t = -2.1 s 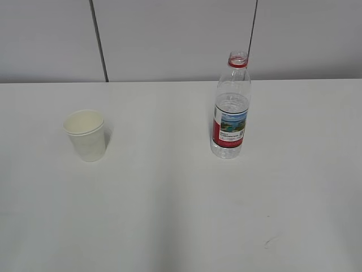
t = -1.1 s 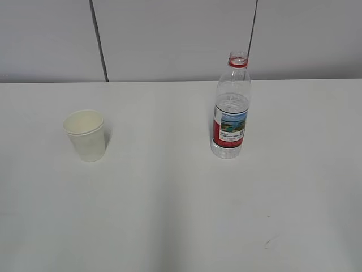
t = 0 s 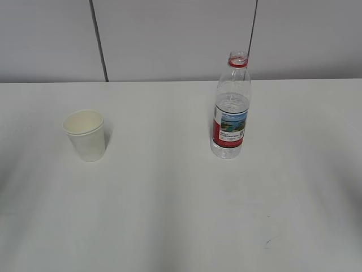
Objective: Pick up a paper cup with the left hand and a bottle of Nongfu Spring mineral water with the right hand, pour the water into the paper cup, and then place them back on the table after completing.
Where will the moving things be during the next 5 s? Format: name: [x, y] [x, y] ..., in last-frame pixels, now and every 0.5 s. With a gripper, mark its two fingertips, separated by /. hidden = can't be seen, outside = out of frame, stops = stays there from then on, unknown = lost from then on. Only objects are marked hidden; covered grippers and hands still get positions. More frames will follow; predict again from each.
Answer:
robot's left gripper: outside outside outside [5, 133]/[19, 135] [44, 174]/[55, 178] [46, 151]/[71, 159] [65, 142]/[92, 151] [85, 137]/[110, 143] [88, 139]/[104, 142] stops
robot's right gripper: outside outside [359, 114]/outside [349, 111]/outside [350, 101]/outside [350, 101]/outside [350, 100]/outside [350, 100]/outside [350, 100]/outside [303, 111]/[331, 105] [262, 126]/[291, 120]

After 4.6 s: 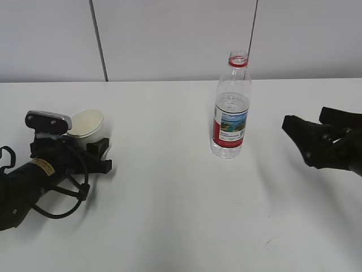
white paper cup: [88, 134] [89, 134] [89, 134] [90, 135] [96, 139] [105, 144] [130, 147] [142, 148] [146, 152] [152, 157] [158, 161]
clear water bottle with red label: [231, 108] [228, 108] [224, 108] [221, 107] [222, 106] [223, 105] [223, 104] [222, 106] [221, 106] stops
robot's left gripper: [90, 139]/[106, 143] [90, 139]/[106, 143] [91, 139]/[106, 143] [91, 140]/[106, 144] [90, 141]/[106, 146] [107, 146]/[120, 153] [143, 150]/[156, 159] [147, 151]/[160, 159] [147, 151]/[160, 159] [152, 155]/[164, 164] [165, 164]/[175, 175]
robot's right gripper: [286, 123]/[318, 116] [254, 127]/[281, 120] [234, 121]/[259, 113] [208, 121]/[231, 112] [207, 122]/[229, 114] [209, 122]/[226, 115] [210, 121]/[227, 114] [208, 124]/[225, 115] [208, 124]/[224, 115] [208, 124]/[221, 116] [215, 118]/[226, 105]

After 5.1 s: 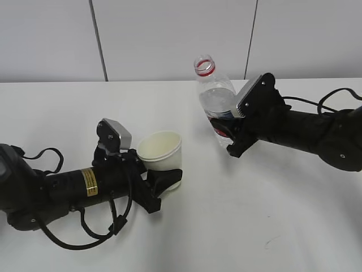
white paper cup: [161, 161] [172, 162] [176, 163] [177, 163] [177, 163] [177, 163] stops
clear water bottle with red label: [219, 104] [222, 105] [225, 104] [226, 104] [227, 103] [226, 100] [225, 97] [225, 95] stops
robot's left gripper: [168, 164]/[179, 175] [178, 165]/[188, 177] [182, 165]/[191, 178] [182, 165]/[191, 178] [182, 166]/[191, 179] stops
robot's right gripper: [216, 120]/[227, 106] [223, 118]/[231, 102] [230, 114]/[236, 97] [232, 111]/[237, 93] [234, 105]/[238, 88] [237, 98]/[239, 81] [237, 94]/[239, 77] [236, 92]/[238, 75] [236, 90]/[238, 73] stops

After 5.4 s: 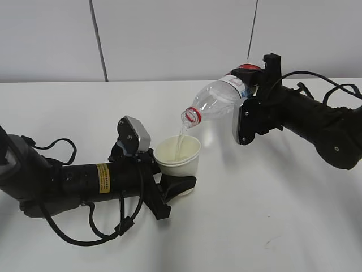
white paper cup: [178, 166] [178, 166] [178, 166] [178, 167] [178, 167] [178, 166] [177, 165] [176, 164] [170, 157] [152, 142] [122, 127]
clear water bottle with red label: [225, 94] [225, 94] [225, 94] [225, 94] [225, 92] [229, 88] [239, 83] [250, 78] [255, 80] [255, 86] [255, 88]
robot's left gripper: [182, 168]/[191, 182] [182, 168]/[191, 182] [182, 169]/[191, 182] [182, 169]/[191, 182] [182, 169]/[191, 182] [182, 169]/[191, 182] [181, 168]/[190, 181] [181, 167]/[190, 180] [176, 160]/[186, 171] [155, 143]/[167, 152] [125, 129]/[137, 136]
robot's right gripper: [237, 89]/[239, 71] [237, 88]/[239, 71] [237, 88]/[239, 71] [237, 88]/[239, 71] [236, 89]/[239, 72] [237, 88]/[243, 71] [241, 91]/[253, 75] [240, 94]/[256, 87] [239, 93]/[254, 90] [240, 104]/[255, 102] [240, 105]/[255, 102]

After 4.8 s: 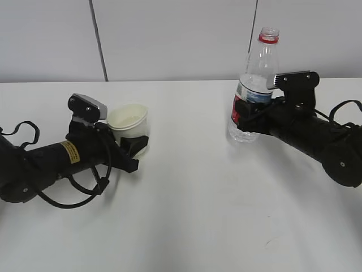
white paper cup: [129, 130] [108, 121] [105, 124] [104, 126] stops
clear water bottle with red label: [255, 88] [255, 88] [255, 89] [255, 89] [255, 89] [255, 89] [255, 89] [255, 89] [254, 92] [252, 98] [251, 98]
robot's left gripper: [133, 133]/[145, 141] [112, 124]/[125, 130] [108, 128]/[122, 133] [107, 130]/[121, 135] [107, 131]/[121, 136] [106, 130]/[121, 136] [100, 126]/[122, 133] [95, 124]/[118, 130] [84, 134]/[107, 141] [78, 140]/[103, 147] [78, 141]/[102, 148]
robot's right gripper: [240, 105]/[255, 102] [240, 105]/[255, 103] [240, 106]/[255, 103] [240, 106]/[255, 103] [240, 106]/[255, 103] [240, 106]/[255, 103] [240, 106]/[255, 103] [240, 106]/[255, 103] [240, 107]/[255, 105] [238, 115]/[253, 112] [238, 114]/[253, 111]

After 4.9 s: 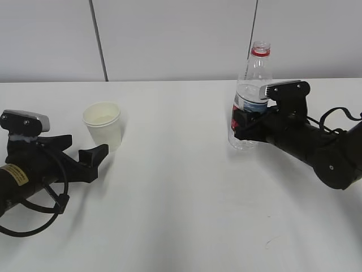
robot's left gripper: [78, 141]/[102, 148] [78, 141]/[102, 148] [78, 142]/[102, 148] [79, 142]/[103, 149] [73, 137]/[99, 145] [42, 141]/[69, 147] outside/[25, 163] outside outside outside outside
robot's right gripper: [238, 114]/[253, 111] [238, 115]/[252, 112] [232, 116]/[257, 110] [235, 123]/[261, 117] [248, 123]/[276, 116] [276, 136]/[306, 127] [326, 159]/outside outside outside outside outside

